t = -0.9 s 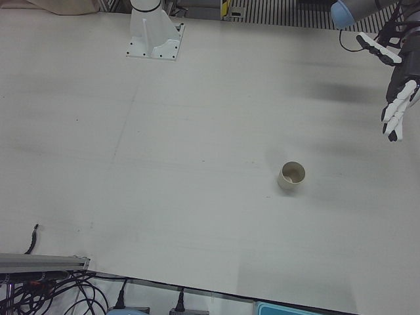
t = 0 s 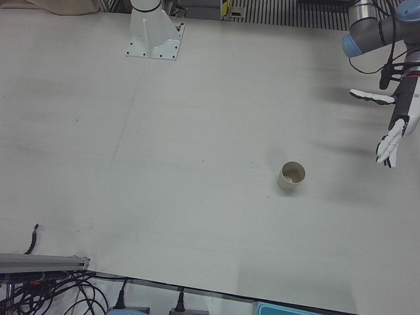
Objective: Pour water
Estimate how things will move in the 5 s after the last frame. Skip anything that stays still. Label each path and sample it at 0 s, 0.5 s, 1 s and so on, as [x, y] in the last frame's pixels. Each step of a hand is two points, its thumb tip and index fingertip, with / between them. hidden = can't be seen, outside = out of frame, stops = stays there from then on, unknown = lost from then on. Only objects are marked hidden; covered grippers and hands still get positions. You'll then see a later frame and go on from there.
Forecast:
white five-fingered robot hand: [350, 92]/[379, 155] [323, 128]/[343, 185] [307, 144]/[321, 200] [298, 147]/[308, 206] [289, 150]/[295, 213] [286, 151]/[291, 212] [283, 151]/[287, 211] [281, 162]/[284, 203] [280, 167]/[285, 196] [279, 168]/[288, 191] [274, 163]/[284, 182]

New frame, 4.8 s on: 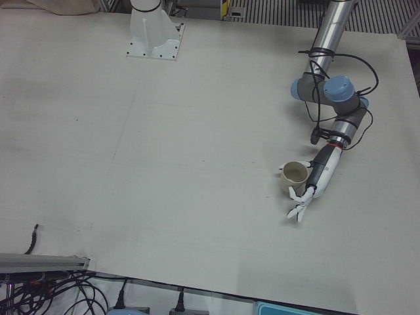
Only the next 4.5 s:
beige cup: [293, 177] [283, 164] [272, 150] [268, 143] [272, 141] [276, 139] [280, 138] [282, 137] [244, 137] [219, 137]
white five-fingered robot hand: [279, 169]/[290, 188] [268, 158]/[277, 176] [258, 147]/[265, 163] [254, 140]/[260, 157] [257, 138]/[264, 155] [261, 137]/[269, 153] [265, 135]/[273, 151] [266, 135]/[275, 150] [232, 133]/[236, 149] [209, 131]/[211, 149]

